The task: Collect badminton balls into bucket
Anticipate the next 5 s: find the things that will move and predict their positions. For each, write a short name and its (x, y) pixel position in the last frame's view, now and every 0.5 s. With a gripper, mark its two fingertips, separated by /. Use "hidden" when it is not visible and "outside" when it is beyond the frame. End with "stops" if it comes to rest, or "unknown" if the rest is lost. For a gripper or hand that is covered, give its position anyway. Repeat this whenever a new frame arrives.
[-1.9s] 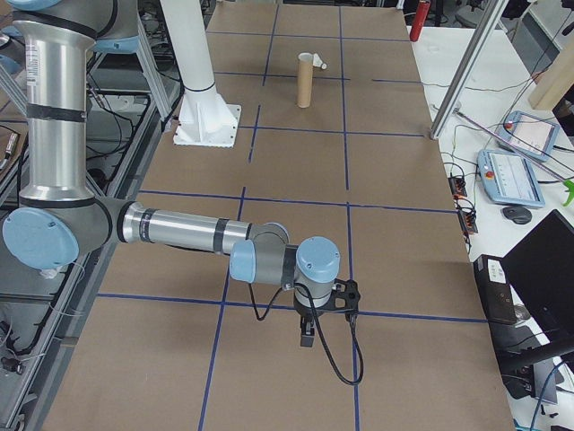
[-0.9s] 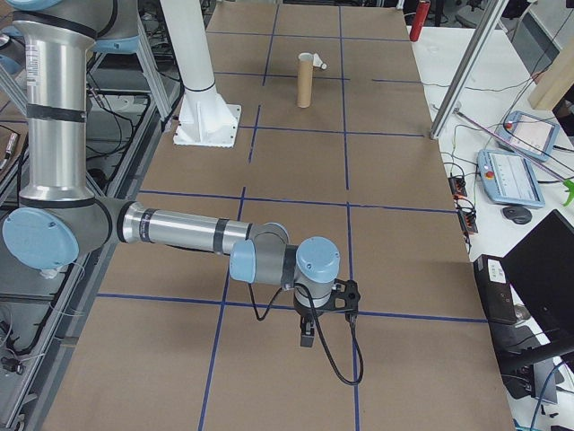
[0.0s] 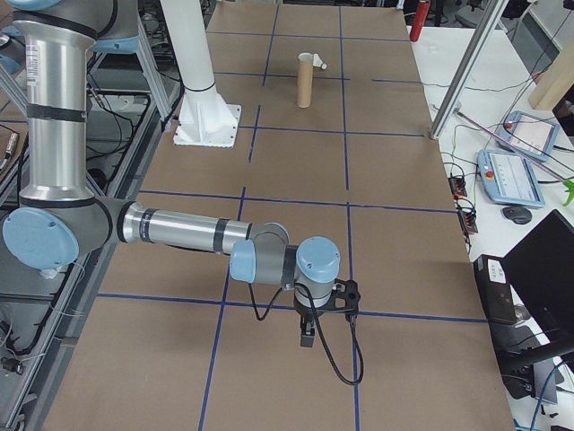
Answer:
white badminton shuttlecock: (318, 62) (318, 62) (318, 62) (318, 62) (318, 62) (318, 62) (315, 59) (312, 57) (313, 52) (313, 46) (314, 40)
right gripper: outside outside (319, 24)/(324, 22) (313, 43)/(322, 38) (312, 53)/(322, 48) (311, 59)/(321, 55) (310, 56)/(317, 53) (310, 53)/(314, 51) (311, 48)/(314, 47) (312, 42)/(315, 41) (314, 37)/(317, 36)

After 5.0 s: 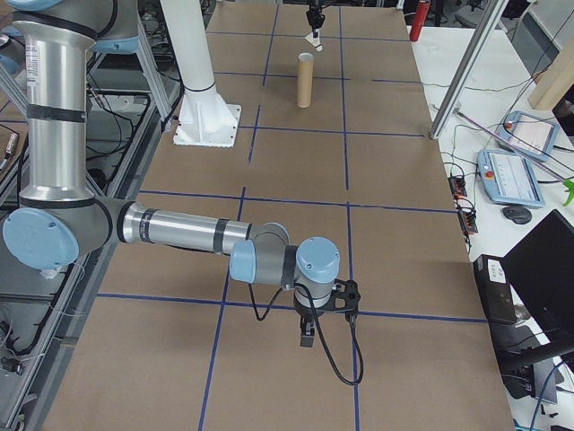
white badminton shuttlecock: (314, 40) (311, 37) (308, 34) (307, 37) (306, 43) (306, 50) (306, 56) stops

